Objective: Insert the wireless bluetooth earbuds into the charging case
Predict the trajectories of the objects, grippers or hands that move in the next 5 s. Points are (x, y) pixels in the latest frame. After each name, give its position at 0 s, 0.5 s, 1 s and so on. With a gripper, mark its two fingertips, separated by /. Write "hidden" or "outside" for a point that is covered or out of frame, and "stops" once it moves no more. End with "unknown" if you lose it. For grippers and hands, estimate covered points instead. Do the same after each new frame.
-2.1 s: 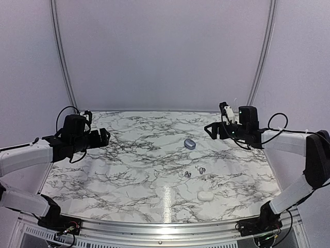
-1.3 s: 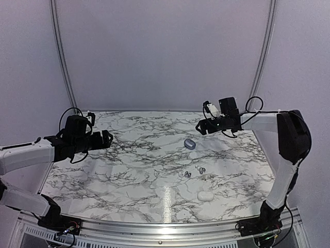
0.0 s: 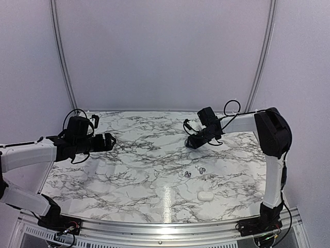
purple charging case: (190, 144) (183, 144) (163, 144) (150, 147) (148, 148) (148, 149) (146, 154) (144, 167) (146, 173) stops
robot's left gripper: (98, 143)/(115, 141) (100, 144)/(116, 142) (114, 144)/(126, 140) (131, 147)/(139, 144) (140, 152)/(146, 150) (144, 149)/(148, 147) (145, 153)/(148, 153) (140, 165)/(142, 168) (143, 171)/(145, 174) stops
robot's right gripper: (188, 146)/(193, 143) (185, 145)/(189, 142) (161, 150)/(165, 144) (149, 154)/(152, 146) (146, 153)/(150, 145) (146, 153)/(149, 145) (148, 157)/(153, 142) (156, 163)/(157, 154) (152, 176)/(151, 168) (152, 181)/(151, 173) (150, 176)/(149, 174)

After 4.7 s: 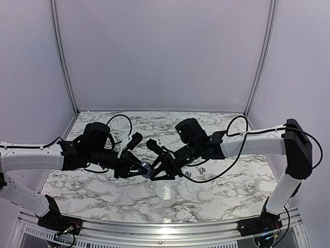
purple charging case: (147, 170) (146, 170) (148, 146) (146, 136) (143, 132) (138, 148) (136, 157) (137, 161) (139, 174) (141, 182) (142, 187)
robot's left gripper: (145, 168)/(146, 172) (144, 167)/(146, 172) (137, 143)/(142, 151) (130, 134)/(137, 147) (122, 131)/(135, 155) (130, 142)/(141, 170) (134, 147)/(143, 171) (135, 152)/(141, 170) (139, 166)/(142, 186) (144, 174)/(143, 195) (144, 179)/(143, 199)
robot's right gripper: (151, 179)/(150, 173) (149, 176)/(149, 173) (151, 152)/(151, 149) (149, 133)/(149, 131) (142, 138)/(142, 137) (140, 154)/(140, 153) (138, 163)/(138, 162) (139, 167)/(139, 166) (145, 177)/(142, 174) (147, 181)/(144, 180) (148, 185)/(145, 185)

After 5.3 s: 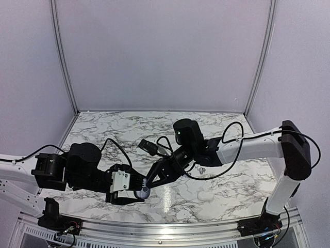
purple charging case: (142, 189) (142, 190) (141, 190) (140, 189) (142, 177) (152, 137) (152, 117) (147, 114) (143, 115) stops
robot's left gripper: (144, 180)/(143, 200) (144, 181)/(142, 200) (144, 181)/(142, 201) (143, 180)/(141, 199) (140, 170)/(141, 196) (114, 137)/(130, 162) (127, 123)/(141, 138) (138, 120)/(144, 129) (140, 120)/(145, 127) stops
robot's right gripper: (148, 187)/(145, 186) (147, 188)/(144, 187) (146, 188)/(143, 188) (143, 187)/(142, 187) (140, 182)/(139, 182) (154, 139)/(153, 139) (160, 111)/(159, 110) (151, 115)/(149, 113) (148, 116)/(146, 115) stops

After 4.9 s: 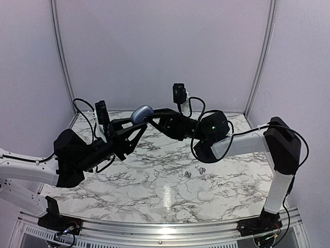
purple charging case: (142, 115) (141, 120) (140, 131) (147, 155) (148, 155) (147, 155) (146, 151) (144, 146) (144, 145) (144, 147) (143, 149)
robot's left gripper: (141, 119)/(146, 126) (143, 121)/(145, 125) (137, 133)/(139, 138) (143, 156)/(145, 162) (145, 157)/(146, 162) (144, 157)/(145, 164) (140, 149)/(143, 158) (140, 146)/(142, 152) (140, 144)/(143, 150) (141, 145)/(142, 150) (140, 148)/(141, 153)
robot's right gripper: (148, 117)/(146, 115) (149, 120)/(145, 117) (162, 128)/(156, 119) (150, 157)/(147, 144) (150, 165)/(149, 155) (151, 163)/(150, 160) (148, 157)/(148, 153) (146, 153)/(146, 149) (146, 153)/(146, 149) (148, 154)/(147, 147) (151, 151)/(149, 138)

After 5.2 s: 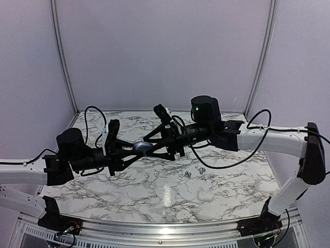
robot's left gripper: (140, 148)/(142, 153) (140, 149)/(142, 154) (140, 150)/(142, 155) (138, 152)/(140, 157) (138, 152)/(140, 157) (138, 155)/(140, 160) stops
robot's right gripper: (147, 153)/(146, 141) (146, 148)/(146, 138) (151, 135)/(152, 127) (170, 134)/(174, 128) (183, 159)/(187, 155) (180, 173)/(185, 167) (182, 175)/(185, 169) (184, 177)/(187, 170) (187, 178)/(189, 172) (189, 175)/(189, 173) (187, 169)/(187, 169)

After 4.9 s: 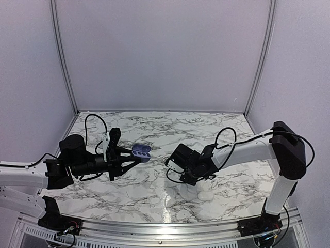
robot's right gripper: (188, 172)/(188, 172) (185, 162)/(189, 156) (186, 175)/(188, 171) (192, 173)/(194, 169) (197, 171)/(199, 168) (187, 173)/(189, 169) (189, 176)/(191, 172) (191, 173)/(193, 169) (193, 170)/(194, 167) (195, 169)/(196, 167) (194, 164)/(194, 164)

